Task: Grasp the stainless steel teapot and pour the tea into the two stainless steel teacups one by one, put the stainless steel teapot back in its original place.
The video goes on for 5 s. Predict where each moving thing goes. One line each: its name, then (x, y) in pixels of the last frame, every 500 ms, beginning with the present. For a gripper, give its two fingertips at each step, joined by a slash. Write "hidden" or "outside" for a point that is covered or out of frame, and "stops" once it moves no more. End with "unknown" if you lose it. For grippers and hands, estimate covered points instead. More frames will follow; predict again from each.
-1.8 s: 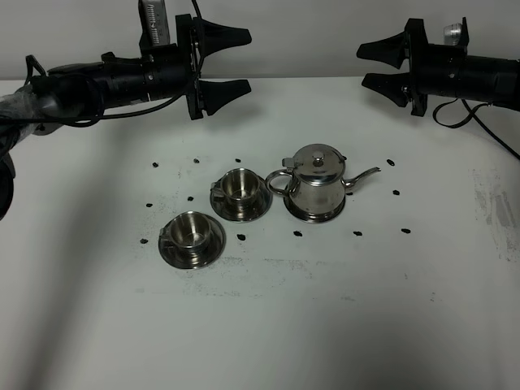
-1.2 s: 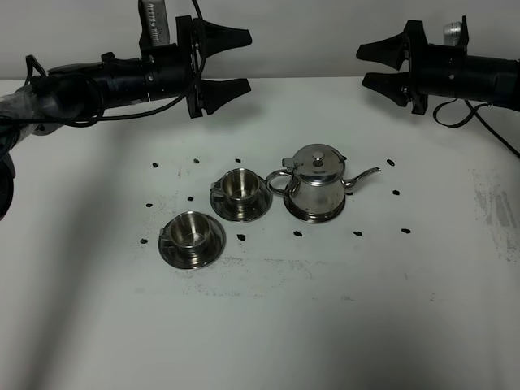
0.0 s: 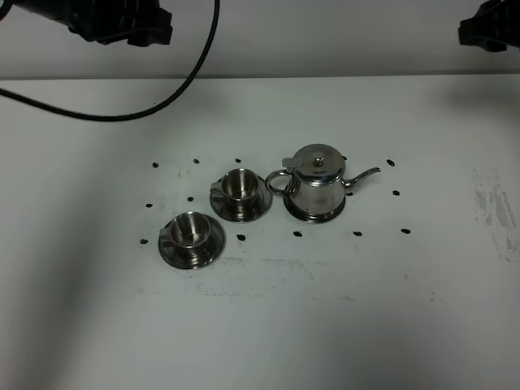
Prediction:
right gripper: (460, 37)/(461, 28) (460, 58)/(456, 40) (461, 79)/(452, 52) (427, 100)/(415, 70) (382, 122)/(368, 92) (363, 131)/(349, 101) (359, 136)/(345, 107) (315, 144)/(307, 117) (263, 150)/(261, 124) (235, 160)/(234, 135) (242, 184)/(241, 162)

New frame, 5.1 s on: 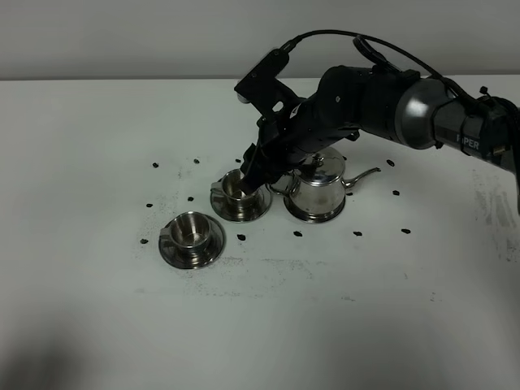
large stainless steel saucer: (314, 198) (315, 199) (316, 203) (317, 205) stops
right gripper: (245, 189)/(243, 168) (250, 201)/(252, 180) (256, 217)/(264, 202) (267, 233)/(280, 224) (292, 238)/(275, 230) (279, 241)/(260, 233) (262, 207)/(252, 199) (266, 199)/(263, 192) (246, 249)/(244, 244) (262, 255)/(261, 251) (275, 254)/(274, 250)

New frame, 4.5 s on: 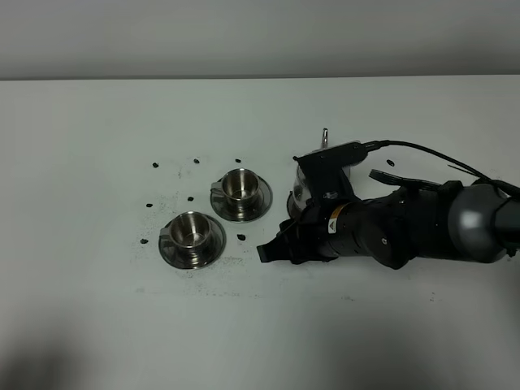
right gripper: (262, 255)/(260, 251) (275, 254)/(273, 250) (288, 253)/(287, 249) (301, 246)/(299, 241) (313, 230)/(307, 224) (325, 215)/(309, 208) (335, 205)/(310, 197) (337, 208)/(314, 199) (339, 211)/(317, 201) (338, 212)/(316, 203) (334, 215)/(314, 206)

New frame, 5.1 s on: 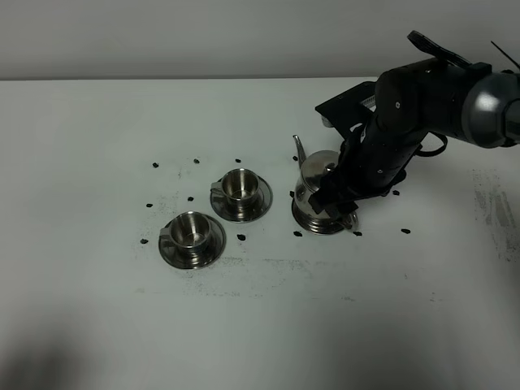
stainless steel teapot: (325, 188) (325, 187) (324, 186) (324, 183) (324, 175) (294, 199) (280, 199) (270, 197) (259, 203) (255, 205) (245, 194)
right gripper: (332, 216)/(313, 206) (324, 214)/(313, 206) (316, 212)/(313, 206) (316, 210)/(315, 204) (320, 207)/(321, 200) (313, 236)/(316, 228) (322, 237)/(323, 228) (318, 232)/(318, 223) (303, 236)/(303, 227) (295, 239)/(295, 230) (289, 225)/(289, 216)

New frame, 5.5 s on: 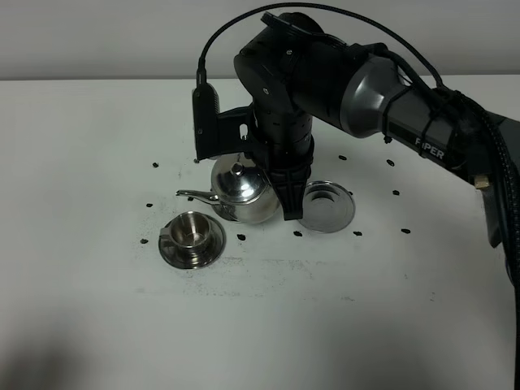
stainless steel teapot: (245, 188) (259, 192) (264, 194) (263, 190) (261, 184) (259, 180) (258, 176) (257, 172) (257, 169) (257, 165) (257, 162)
right gripper: (293, 219)/(293, 210) (320, 223)/(319, 214) (331, 220)/(330, 211) (327, 214)/(326, 205) (321, 207)/(319, 199) (317, 202)/(316, 194) (317, 200)/(315, 192) (316, 198)/(315, 190) (316, 195)/(315, 187) (317, 192)/(315, 183) (318, 188)/(316, 180)

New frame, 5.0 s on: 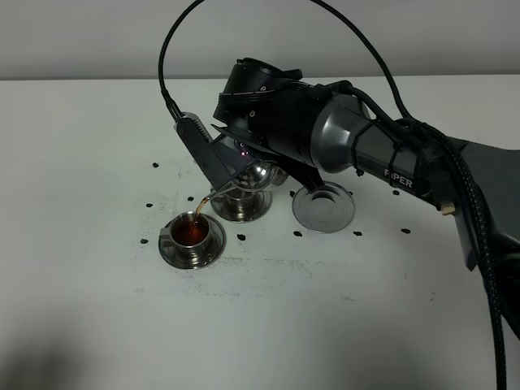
stainless steel teapot: (257, 162) (258, 160) (256, 160) (247, 167) (238, 174) (223, 194) (220, 227) (218, 261) (246, 232) (292, 158) (299, 141)
right gripper: (318, 188)/(316, 180) (319, 185)/(317, 178) (318, 185)/(316, 178) (309, 195)/(308, 187) (301, 205)/(299, 196) (281, 240)/(281, 230) (271, 272)/(271, 262) (260, 304)/(261, 294) (292, 270)/(292, 260) (351, 184)/(349, 175) (362, 155)/(359, 148)

